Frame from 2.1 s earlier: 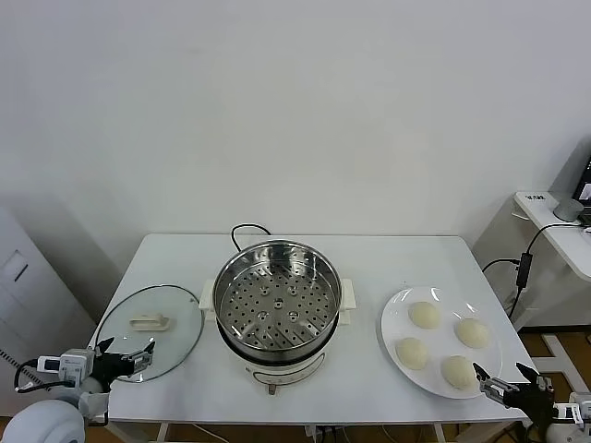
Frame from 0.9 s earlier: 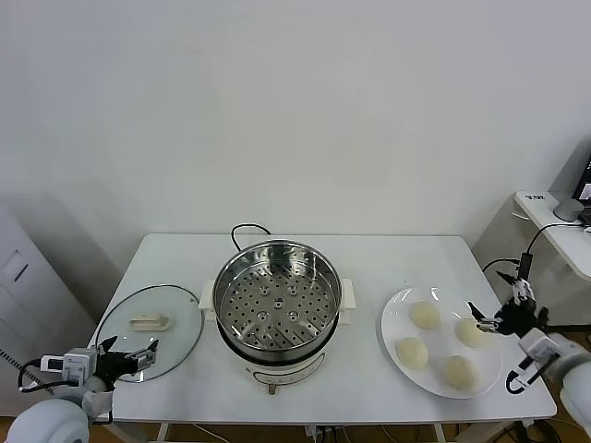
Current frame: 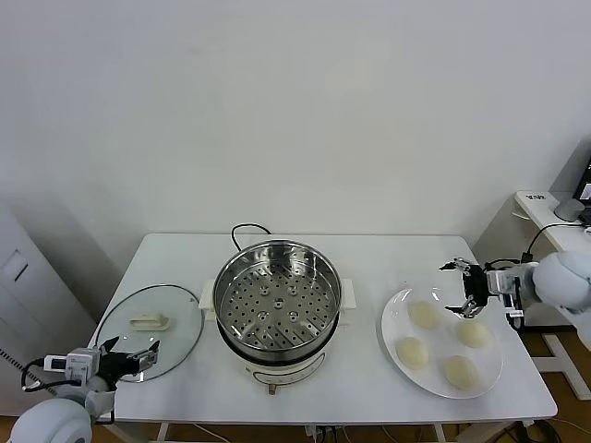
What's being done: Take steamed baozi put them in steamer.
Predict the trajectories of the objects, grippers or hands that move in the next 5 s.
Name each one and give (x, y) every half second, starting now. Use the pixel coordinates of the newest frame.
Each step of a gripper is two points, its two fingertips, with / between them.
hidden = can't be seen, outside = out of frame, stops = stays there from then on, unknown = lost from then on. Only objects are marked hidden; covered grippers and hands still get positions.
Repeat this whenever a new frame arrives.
white baozi: (424, 315) (424, 315) (424, 315) (425, 314) (426, 310) (425, 289) (390, 252) (329, 235) (296, 246) (285, 262) (282, 275)
robot's right gripper: (444, 275)/(449, 310) (436, 286)/(445, 319) (422, 294)/(432, 326) (419, 301)/(427, 327) (425, 310)/(430, 326) (426, 288)/(432, 304) (372, 239)/(385, 255) (306, 230)/(325, 241) (280, 254)/(301, 255) (275, 270)/(295, 270) (275, 281)/(295, 280)

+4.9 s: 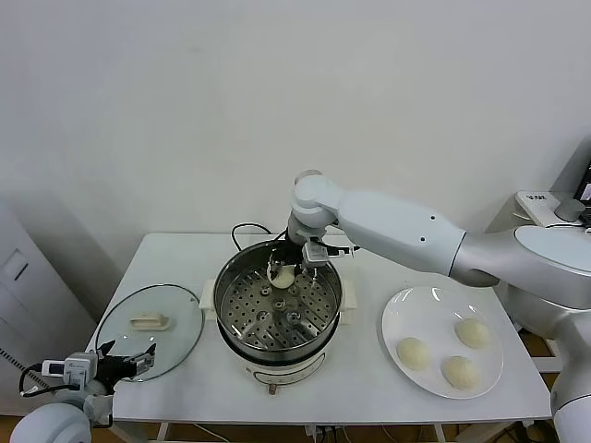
white baozi: (412, 353) (412, 353) (412, 353) (412, 353) (412, 353) (412, 353) (412, 353) (412, 353) (414, 349) (409, 315) (374, 266)
robot's right gripper: (275, 280)/(295, 279) (270, 278)/(303, 277) (316, 266)/(354, 274) (398, 283)/(428, 315) (421, 316)/(442, 352) (423, 325)/(440, 361) (418, 335)/(432, 370) (413, 340)/(424, 369) (414, 342)/(423, 366) (411, 301)/(420, 326) (368, 251)/(375, 277)

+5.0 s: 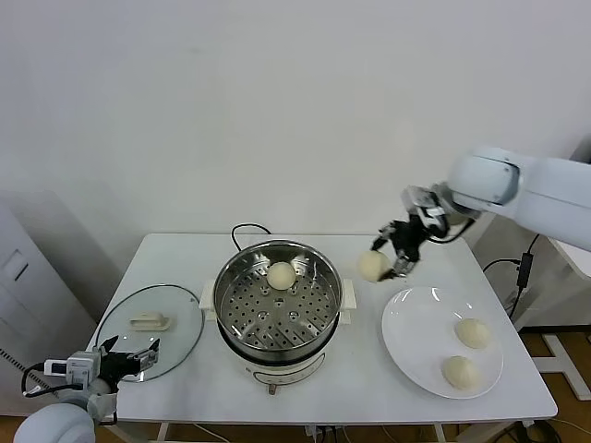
white baozi: (374, 266) (300, 248) (266, 275) (259, 285) (253, 296) (250, 300) stops
robot's right gripper: (368, 251)/(375, 277) (302, 240)/(304, 266) (272, 268)/(272, 293) (262, 283)/(261, 308) (264, 275)/(263, 310) (334, 248)/(341, 284) (429, 280)/(447, 318) (454, 321)/(477, 359) (456, 341)/(478, 379) (458, 345)/(475, 383) (458, 357)/(470, 384)

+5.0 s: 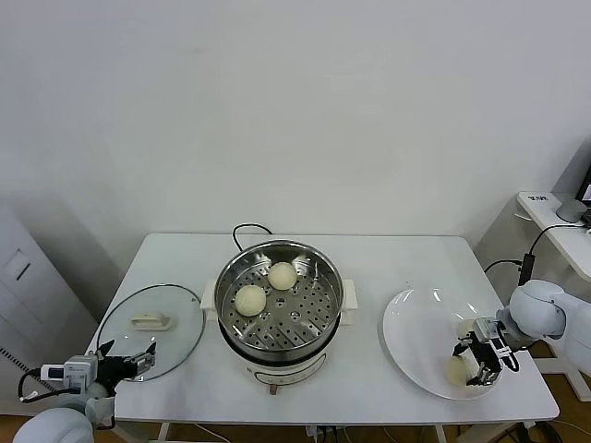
white baozi: (460, 372) (426, 353) (369, 324) (312, 296) (280, 304) (274, 326) (273, 332) stops
robot's right gripper: (458, 357)/(470, 384) (458, 348)/(469, 371) (396, 266)/(409, 287) (304, 261)/(324, 275) (272, 306)/(295, 309) (264, 327)/(290, 327) (259, 322)/(298, 323) (325, 259)/(359, 277) (436, 263)/(462, 294) (464, 297)/(486, 330) (472, 311)/(491, 344)

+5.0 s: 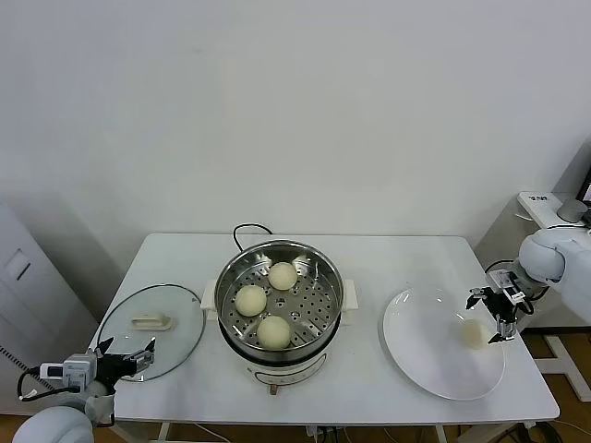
white baozi: (473, 333) (473, 333) (475, 332) (463, 311) (408, 288) (353, 266) (318, 278) (311, 295) (309, 302) stops
robot's right gripper: (472, 311)/(491, 344) (473, 319)/(489, 350) (473, 324)/(482, 344) (461, 303)/(469, 322) (409, 264)/(414, 285) (357, 259)/(359, 279) (325, 270)/(325, 291) (317, 286)/(318, 307) (314, 280)/(315, 313) (320, 245)/(315, 279) (336, 193)/(319, 221)

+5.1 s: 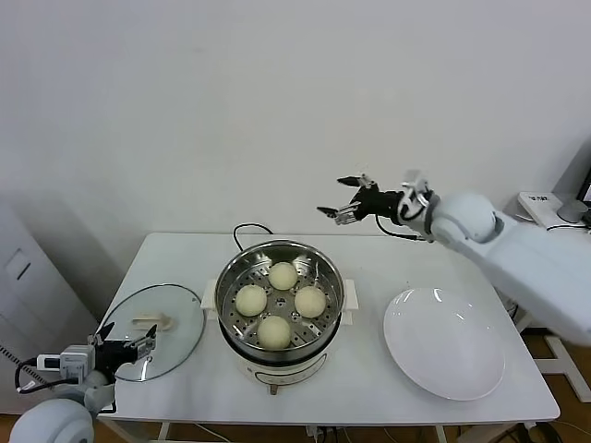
glass lid with cream handle: (150, 332) (150, 332) (150, 332) (150, 332) (150, 332) (150, 332) (150, 332) (150, 332) (145, 329) (134, 314) (127, 287)
robot's left gripper: (113, 328)/(153, 329) (115, 322)/(155, 325) (111, 313)/(152, 317) (99, 296)/(137, 311) (114, 302)/(137, 324) (136, 311)/(146, 333) (142, 302)/(147, 325) (143, 297)/(148, 318) (146, 301)/(148, 310) (132, 293)/(133, 294) (120, 263)/(121, 264)
robot's right gripper: (342, 184)/(322, 210) (401, 187)/(371, 201) (434, 240)/(401, 249) (443, 282)/(410, 287) (456, 295)/(423, 299) (462, 300)/(428, 303) (466, 303)/(432, 306) (468, 306)/(433, 310) (470, 305)/(435, 309) (473, 306)/(438, 310) (477, 305)/(442, 309)

